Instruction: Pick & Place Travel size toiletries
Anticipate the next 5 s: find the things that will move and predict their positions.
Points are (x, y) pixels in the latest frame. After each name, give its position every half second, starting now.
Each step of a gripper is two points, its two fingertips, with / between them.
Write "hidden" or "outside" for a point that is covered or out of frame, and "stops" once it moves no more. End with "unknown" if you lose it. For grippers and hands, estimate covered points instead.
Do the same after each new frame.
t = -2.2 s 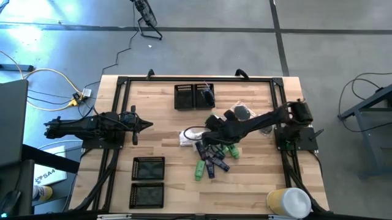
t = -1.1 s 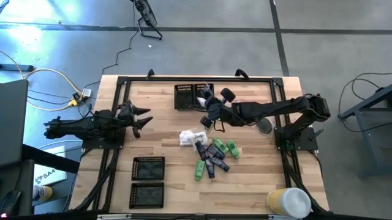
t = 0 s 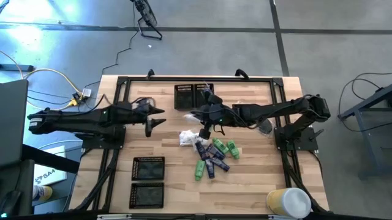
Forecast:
white item in clear bag: (193, 117) (194, 118) (195, 117) (196, 118) (196, 119) (196, 120) (195, 119) (192, 107) (188, 96) (186, 88) (188, 91)
robot's left gripper: (166, 112)/(167, 120) (177, 106)/(177, 114) (183, 105)/(181, 113) (187, 113)/(185, 121) (194, 117)/(191, 124) (198, 118)/(196, 125) (197, 121)/(197, 123) (197, 121)/(197, 123) (194, 103)/(194, 104) (184, 91)/(185, 92) (182, 97)/(183, 98)
robot's right gripper: (195, 116)/(195, 116) (196, 116)/(196, 116) (198, 115)/(198, 115) (198, 116)/(198, 116) (197, 116)/(197, 116) (197, 116)/(197, 116) (198, 115)/(198, 115) (196, 115)/(197, 112) (205, 111)/(209, 101) (208, 107)/(211, 98) (208, 105)/(211, 97)

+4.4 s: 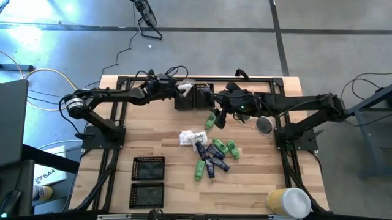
white item in clear bag: (186, 87) (187, 90) (189, 93) (190, 95) stops
robot's left gripper: (184, 90)/(186, 91) (182, 96)/(183, 97) (183, 93)/(187, 96) (188, 87)/(192, 93) (192, 93)/(192, 94) (193, 98)/(193, 98) (185, 105)/(185, 105) (172, 109)/(172, 109) stops
robot's right gripper: (207, 108)/(211, 99) (208, 105)/(211, 97) (208, 105)/(211, 97) (208, 105)/(211, 97) (208, 106)/(212, 97) (214, 107)/(215, 106) (218, 111)/(218, 111) (218, 122)/(218, 122) (217, 137)/(217, 137) (228, 139)/(228, 139) (237, 150)/(237, 150)

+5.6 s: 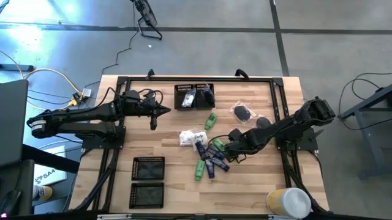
small green bottle: hidden hidden (233, 149) (232, 149) (231, 149) (231, 149) (230, 149) (225, 148) (213, 138) (210, 135) (208, 131)
robot's left gripper: (171, 110)/(171, 110) (171, 110)/(171, 110) (171, 110)/(171, 110) (171, 110)/(171, 110) (171, 110)/(171, 110) (171, 110)/(171, 110) (171, 110)/(171, 110) (171, 110)/(171, 110) (171, 103)/(173, 109) (174, 110)/(176, 111) (192, 116)/(194, 117)
robot's right gripper: (232, 151)/(240, 145) (231, 151)/(240, 145) (232, 151)/(241, 146) (232, 152)/(240, 145) (233, 151)/(239, 146) (234, 150)/(238, 146) (233, 151)/(237, 147) (227, 147)/(230, 143) (214, 141)/(217, 136) (205, 135)/(207, 129) (205, 132)/(207, 126)

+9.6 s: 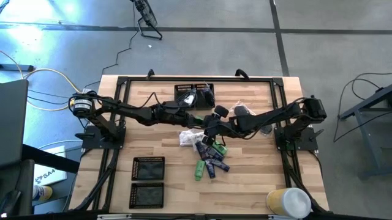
small green bottle: (202, 121) (202, 124) (201, 128) (197, 130) (184, 132) (160, 143) (145, 161) (142, 164) stops
robot's left gripper: (201, 121)/(203, 122) (201, 121)/(203, 122) (200, 126)/(201, 128) (198, 128)/(198, 130) (185, 130)/(185, 133) (159, 142)/(160, 145) (144, 160)/(145, 164) (142, 162)/(143, 166) (146, 155)/(148, 163) (145, 156)/(145, 161) (136, 160)/(136, 160)
robot's right gripper: (201, 126)/(204, 120) (201, 131)/(205, 120) (213, 134)/(216, 124) stops

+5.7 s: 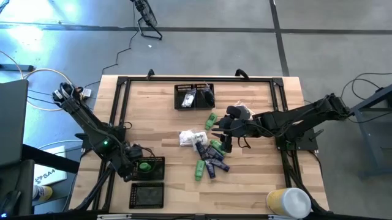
small green bottle: (144, 166) (148, 167) (154, 169) stops
robot's left gripper: (136, 166)/(136, 166) (146, 167)/(146, 167) (149, 161)/(149, 161) (155, 145)/(155, 145) (166, 136)/(166, 136) (176, 128)/(176, 128) (175, 107)/(175, 107) (170, 97)/(170, 97) (169, 94)/(169, 94) stops
robot's right gripper: (212, 133)/(214, 125) (212, 133)/(214, 125) (212, 133)/(214, 125) (209, 134)/(211, 125) (198, 138)/(200, 129) (198, 137)/(199, 128) (198, 120)/(199, 115) (205, 115)/(205, 114) (209, 113)/(209, 113) (211, 106)/(211, 106) (212, 103)/(212, 103)

